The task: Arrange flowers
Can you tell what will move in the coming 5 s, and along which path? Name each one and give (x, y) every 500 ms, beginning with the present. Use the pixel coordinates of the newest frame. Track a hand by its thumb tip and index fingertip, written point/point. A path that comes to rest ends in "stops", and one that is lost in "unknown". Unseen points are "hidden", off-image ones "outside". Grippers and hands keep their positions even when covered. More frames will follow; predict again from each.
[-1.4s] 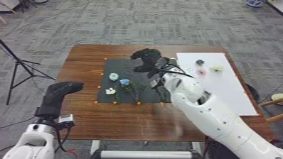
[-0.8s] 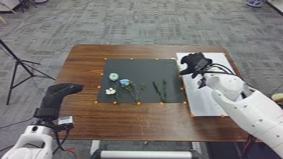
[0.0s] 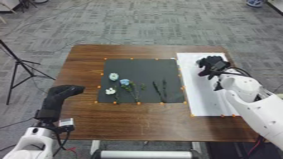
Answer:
pink flower head: (201, 72) hidden (171, 70) (142, 78) (144, 82) stops
large cream flower head: hidden hidden hidden (217, 68) (217, 68) (217, 68) (217, 68) (217, 69) (211, 67) (186, 67) (160, 74)
left robot hand: (77, 92)/(85, 87) (77, 92)/(85, 87) (75, 89)/(83, 85) (78, 88)/(86, 83) (79, 88)/(87, 83) (81, 89)/(89, 84) (83, 91)/(91, 86) (84, 92)/(92, 87) (83, 92)/(91, 87) (84, 93)/(93, 88) (87, 93)/(95, 88)
right robot hand: (198, 75)/(199, 66) (197, 76)/(198, 71) (170, 72)/(170, 67) (142, 80)/(141, 75) (140, 81)/(142, 77) (160, 78)/(164, 71) (186, 73)/(191, 63) (210, 71)/(214, 59) (211, 71)/(212, 65) (187, 71)/(187, 64) (161, 79)/(162, 71)

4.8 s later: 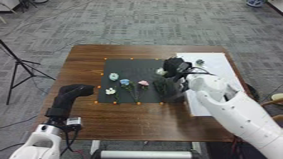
large cream flower head: (162, 72) (157, 79) stops
dark green flower head: (200, 62) (200, 62) hidden hidden (199, 64) (190, 71) (181, 77) (173, 83) (172, 87) stops
left robot hand: (86, 92)/(95, 87) (88, 95)/(95, 89) (89, 94)/(97, 89) (90, 95)/(98, 89) (92, 95)/(100, 90) (92, 95)/(100, 89) (92, 95)/(100, 89) (93, 95)/(100, 89) (93, 95)/(101, 90) (90, 93)/(98, 87) (79, 83)/(87, 72)
right robot hand: (164, 76)/(164, 69) (157, 83)/(159, 74) (167, 68)/(170, 55) (183, 65)/(186, 56) (195, 67)/(199, 62) (187, 73)/(190, 68) (178, 78)/(181, 74) (170, 84)/(173, 80) (170, 84)/(173, 78) (185, 68)/(188, 59) (205, 67)/(209, 60)

